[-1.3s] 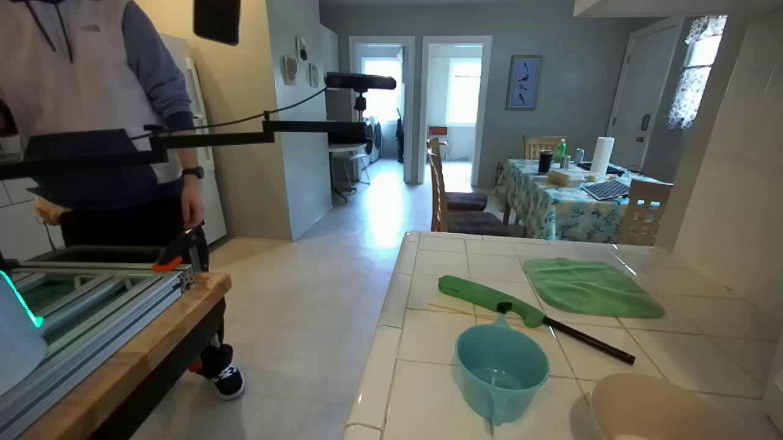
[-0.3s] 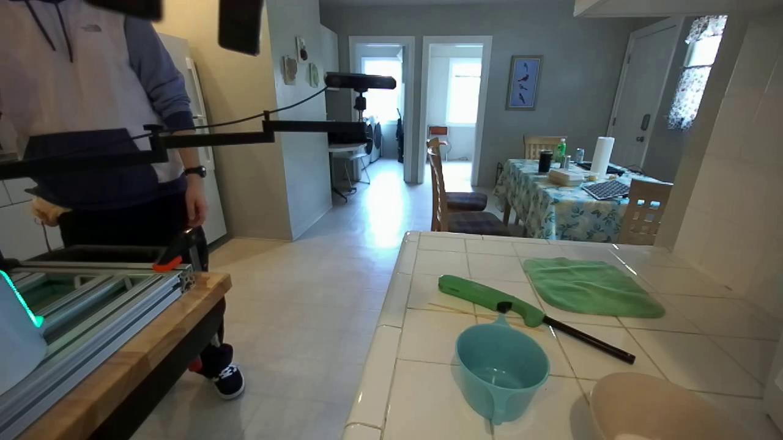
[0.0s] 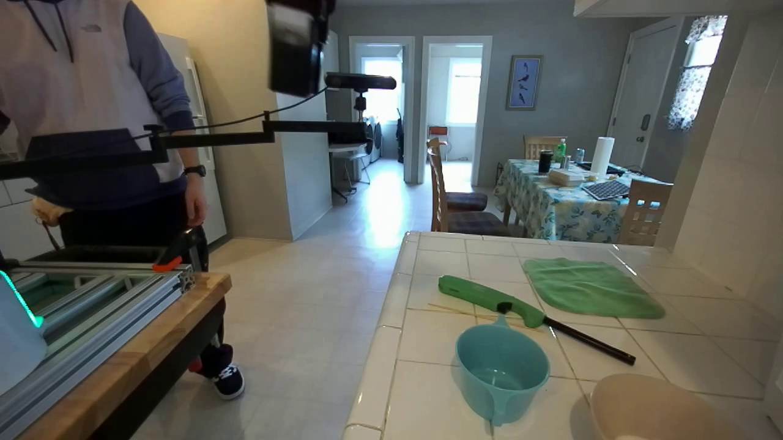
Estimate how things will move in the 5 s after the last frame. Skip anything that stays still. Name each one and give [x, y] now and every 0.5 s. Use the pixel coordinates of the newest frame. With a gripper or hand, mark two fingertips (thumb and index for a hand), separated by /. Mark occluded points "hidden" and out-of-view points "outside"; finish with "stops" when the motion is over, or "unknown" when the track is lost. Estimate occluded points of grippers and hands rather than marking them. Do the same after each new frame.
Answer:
human hand on the right: [188, 219]/[193, 226] [184, 220]/[189, 227] [179, 221]/[184, 229] [176, 221]/[181, 230] [176, 220]/[181, 228] [176, 219]/[181, 228] [176, 218]/[181, 226] [169, 220]/[174, 229] stops
gripper: [299, 99]/[308, 95] [399, 157]/[377, 141] [408, 153]/[382, 141] [489, 158]/[430, 158] [649, 179]/[533, 208] [765, 217]/[604, 259] outside/[622, 314] outside/[641, 368] outside/[611, 393] outside outside

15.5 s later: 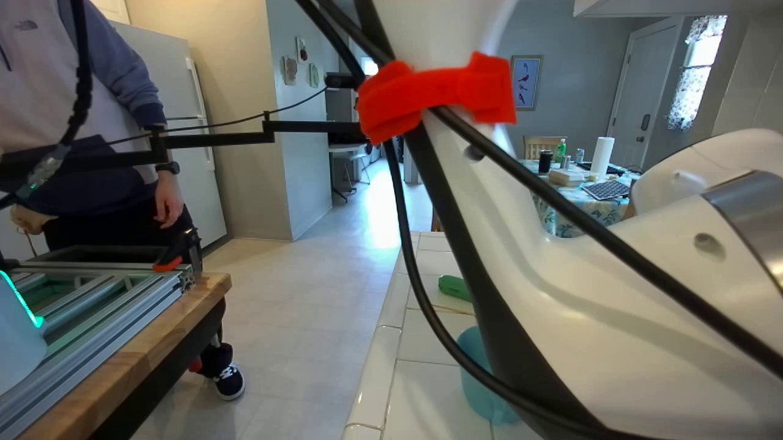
metal spoon: hidden hidden hidden hidden hidden hidden [705, 435] [610, 399] [560, 359] [530, 311] [523, 287]
human hand on the right: [158, 219]/[161, 227] [157, 218]/[161, 227] [156, 218]/[161, 228] [154, 219]/[158, 229] [151, 220]/[155, 230] [153, 222]/[156, 231] [159, 222]/[163, 230] [164, 221]/[167, 230] [171, 221]/[175, 230] [175, 221]/[178, 230] [184, 220]/[187, 229]
gripper: outside outside outside outside outside outside outside [658, 375]/[641, 374] [598, 330]/[585, 329] [554, 291]/[544, 291] [540, 262]/[532, 262]

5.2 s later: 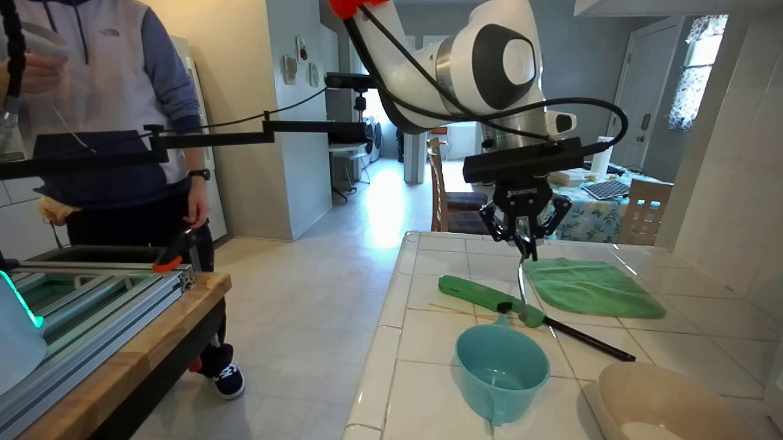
metal spoon: [521, 277] [530, 284] [545, 295] [566, 304] [590, 298] [587, 296] [566, 299] [549, 300] [540, 310] stops
human hand on the left: [34, 46]/[66, 60] [50, 58]/[83, 70] [57, 68]/[88, 79] [46, 68]/[78, 80] [33, 57]/[67, 76] [40, 57]/[77, 84] [57, 66]/[95, 96] [67, 71]/[104, 101] [72, 75]/[108, 106] [46, 67]/[79, 93] [16, 56]/[44, 78]
gripper: [535, 260]/[528, 260] [538, 266]/[532, 267] [550, 273]/[543, 273] [571, 280]/[565, 280] [586, 283]/[579, 283] [575, 283]/[568, 283] [546, 294]/[540, 292] [531, 295]/[525, 293] [523, 299]/[517, 297] [535, 296]/[504, 287] [575, 271]/[527, 261]

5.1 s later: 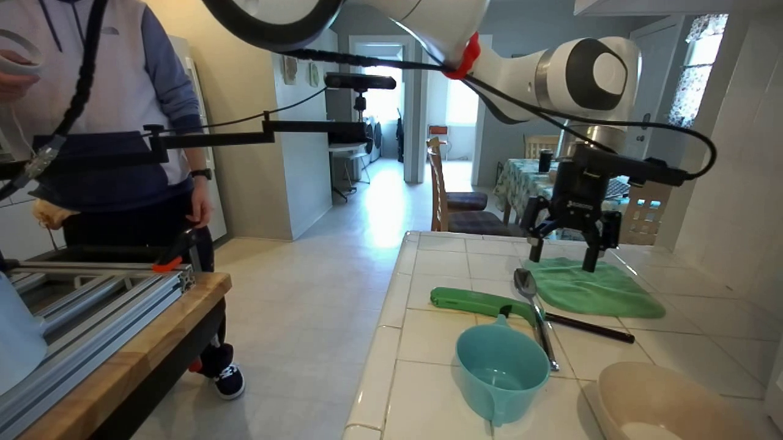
human hand on the right: [188, 219]/[193, 227] [187, 219]/[192, 229] [185, 219]/[190, 229] [182, 219]/[190, 229] [182, 219]/[189, 229] [181, 220]/[188, 229] [180, 220]/[188, 229] [178, 220]/[185, 230] [176, 221]/[183, 231] [165, 223]/[171, 233] [155, 225]/[159, 236]
human hand on the left: [12, 55]/[39, 76] [0, 56]/[15, 76] outside outside outside outside outside outside outside outside outside
gripper: [585, 272]/[535, 262] [655, 305]/[587, 293] [707, 310]/[626, 299] [764, 341]/[663, 324] [717, 327]/[628, 310] [718, 310]/[624, 291] [696, 327]/[599, 301] [698, 330]/[588, 297] [668, 343]/[552, 301] [635, 319]/[512, 272] [585, 280]/[451, 230]

